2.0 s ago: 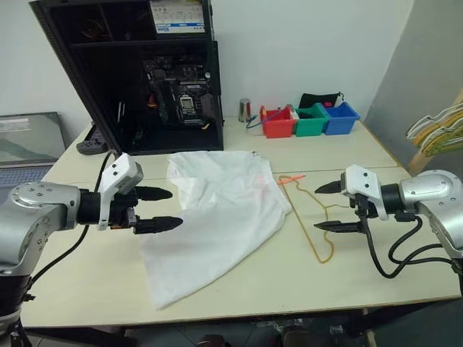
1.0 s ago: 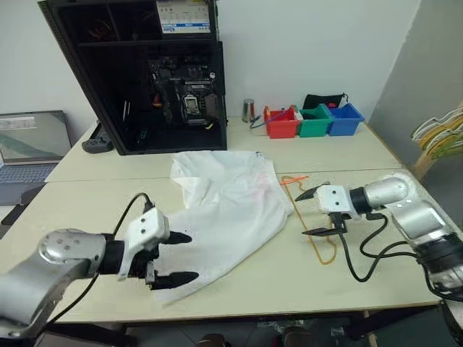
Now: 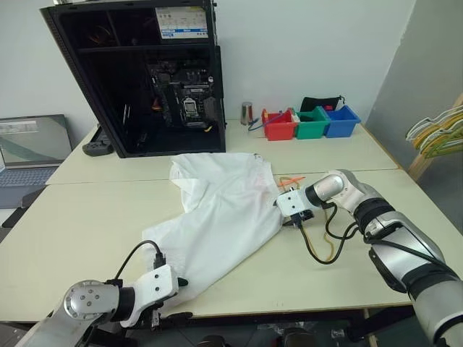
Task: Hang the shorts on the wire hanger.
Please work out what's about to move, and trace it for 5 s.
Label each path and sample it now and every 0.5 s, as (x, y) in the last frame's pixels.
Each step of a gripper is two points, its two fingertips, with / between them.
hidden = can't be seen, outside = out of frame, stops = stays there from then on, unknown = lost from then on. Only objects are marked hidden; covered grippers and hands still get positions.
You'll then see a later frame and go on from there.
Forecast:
white shorts: (214, 220) (214, 220) (213, 223) (184, 130) (177, 136) (194, 198) (198, 221) (202, 223) (204, 226) (200, 230) (197, 234)
yellow wire hanger: (312, 215) (312, 215) (306, 218) (306, 218) (306, 218) (306, 218) (306, 218) (306, 218) (306, 218) (301, 217) (296, 215)
left gripper: (188, 283)/(192, 314) (185, 284)/(187, 291) (148, 265)/(150, 270) (101, 88)/(103, 93) (95, 140)/(97, 145) (101, 233)/(103, 237) (121, 272)/(121, 279) (113, 273)/(114, 277) (119, 273)/(116, 282) (157, 250)/(158, 267) (195, 228)/(200, 252)
right gripper: (273, 204)/(282, 225) (281, 215)/(283, 218) (282, 243)/(282, 249) (260, 101)/(261, 106) (243, 142)/(244, 146) (248, 215)/(248, 219) (260, 250)/(260, 255) (268, 262)/(268, 269) (267, 270)/(270, 282) (286, 247)/(281, 261) (305, 224)/(293, 240)

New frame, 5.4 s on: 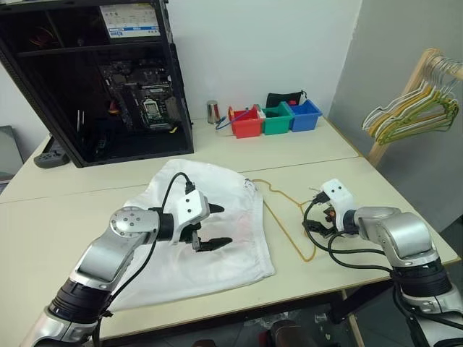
yellow wire hanger: (292, 213) (292, 213) (293, 213) (296, 213) (298, 213) (302, 176) (295, 133) (269, 126) (258, 125) (256, 125) (254, 125)
left gripper: (225, 210)/(233, 240) (218, 210)/(227, 239) (215, 210)/(225, 239) (217, 211)/(226, 241) (218, 212)/(228, 243) (211, 177)/(225, 205) (202, 122)/(220, 146) (207, 129)/(222, 150) (213, 141)/(223, 158) (218, 153)/(223, 163) (219, 159)/(221, 164)
right gripper: (320, 205)/(302, 223) (320, 208)/(304, 226) (330, 212)/(316, 225) (325, 219)/(316, 228) (320, 227)/(315, 231) (329, 196)/(327, 199) (333, 153)/(333, 157) (306, 121)/(307, 125) (295, 114)/(296, 118) (294, 111)/(294, 115) (291, 110)/(292, 116)

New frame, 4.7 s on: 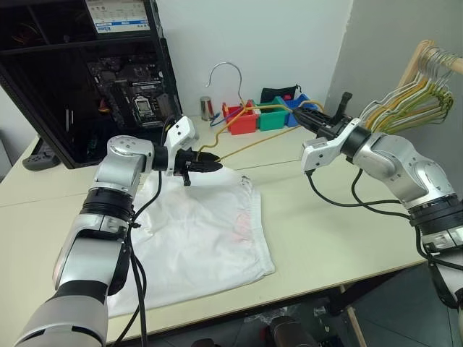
white shorts: (194, 237) (194, 237) (194, 237) (194, 237) (194, 237) (194, 237) (194, 237) (194, 237) (194, 237) (200, 234) (204, 230)
yellow wire hanger: (255, 124) (253, 126) (254, 138) (257, 156) (259, 165) (259, 165) (258, 162) (266, 163) (307, 186) (332, 229) (326, 229)
left gripper: (220, 158)/(223, 166) (219, 160)/(220, 164) (215, 159)/(217, 162) (213, 158)/(213, 162) (218, 159)/(218, 164) (218, 159)/(218, 164) (219, 154)/(220, 162) (218, 143)/(222, 166) (200, 159)/(215, 190) (199, 205)/(216, 233) (198, 217)/(216, 245)
right gripper: (293, 110)/(294, 114) (290, 110)/(291, 117) (296, 116)/(292, 136) (306, 128)/(299, 155) (305, 144)/(301, 168) (299, 149)/(299, 166) (297, 158)/(298, 161) (305, 164)/(305, 168) (341, 212)/(341, 216) (360, 275)/(361, 278) (348, 281)/(349, 284)

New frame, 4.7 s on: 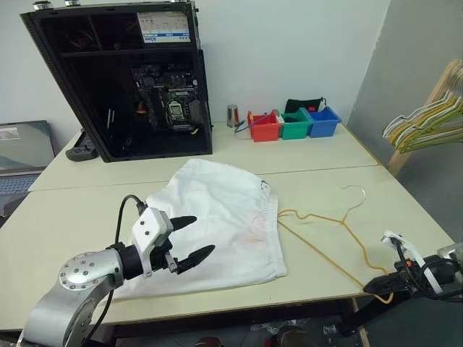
white shorts: (204, 231) (205, 230) (206, 229) (207, 225) (209, 214) (210, 202) (207, 204) (203, 205) (203, 206) (203, 210) (195, 215)
yellow wire hanger: (336, 237) (318, 224) (298, 220) (281, 206) (264, 177) (247, 148) (241, 150) (237, 151) (237, 153) (244, 164) (240, 162)
left gripper: (197, 218)/(215, 247) (198, 215)/(216, 244) (201, 213)/(218, 243) (200, 193)/(216, 225) (196, 151)/(207, 182) (192, 109)/(198, 140) (201, 125)/(202, 151) (208, 132)/(203, 155) (207, 142)/(205, 148) (209, 155)/(208, 160) (203, 173)/(205, 178)
right gripper: (363, 288)/(364, 291) (339, 276)/(339, 279) (309, 265)/(310, 268) (296, 243)/(297, 246) (296, 205)/(297, 208) (297, 166)/(297, 170) (290, 160)/(290, 164) (284, 155)/(284, 158) (284, 157)/(284, 160) (295, 155)/(292, 176) (310, 179)/(297, 200)

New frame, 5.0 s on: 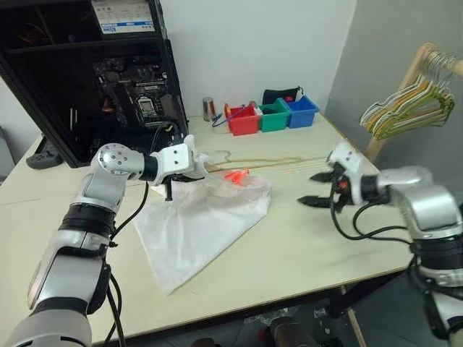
white shorts: (195, 215) (195, 220) (195, 220) (200, 222) (204, 225) (209, 228) (216, 231) (243, 226) stops
yellow wire hanger: (240, 162) (233, 156) (231, 155) (228, 158) (224, 172) (223, 186) (222, 196) (244, 194) (246, 191) stops
left gripper: (203, 173)/(205, 178) (198, 175)/(200, 178) (197, 174)/(199, 178) (194, 179)/(196, 182) (186, 194)/(188, 197) (182, 202)/(183, 205) (181, 206)/(182, 209) (199, 204)/(201, 207) stops
right gripper: (310, 179)/(297, 200) (281, 191)/(268, 203) (264, 200)/(260, 204) (271, 196)/(271, 198) (276, 195)/(276, 197) (277, 196)/(277, 198) (277, 197)/(277, 200) (283, 196)/(283, 199) (292, 189)/(289, 211) (288, 185)/(287, 206) (283, 187)/(284, 196)

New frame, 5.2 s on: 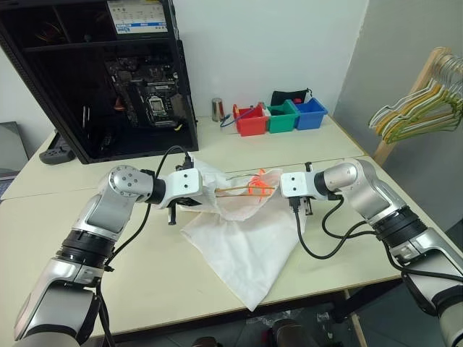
white shorts: (243, 226) (244, 226) (253, 239) (276, 244) (320, 236) (371, 213) (406, 200) (411, 208) (416, 215) (411, 215) (433, 230)
yellow wire hanger: (243, 188) (251, 188) (274, 197) (327, 195) (388, 192) (433, 172) hidden hidden hidden hidden hidden
left gripper: (200, 201)/(202, 204) (202, 173)/(203, 195) (220, 155)/(229, 183) (256, 147)/(267, 179) (296, 146)/(308, 181) (312, 140)/(326, 175) (323, 136)/(338, 171) (323, 136)/(337, 172) (321, 137)/(336, 173) (295, 125)/(311, 156) (202, 155)/(229, 169)
right gripper: (282, 188)/(282, 192) (287, 189)/(287, 193) (305, 227)/(304, 230) (332, 248)/(332, 251) (371, 246)/(370, 249) (412, 214)/(410, 218) (439, 195)/(437, 199) (449, 198)/(446, 202) (460, 189)/(456, 200) outside (322, 154)/(298, 163)

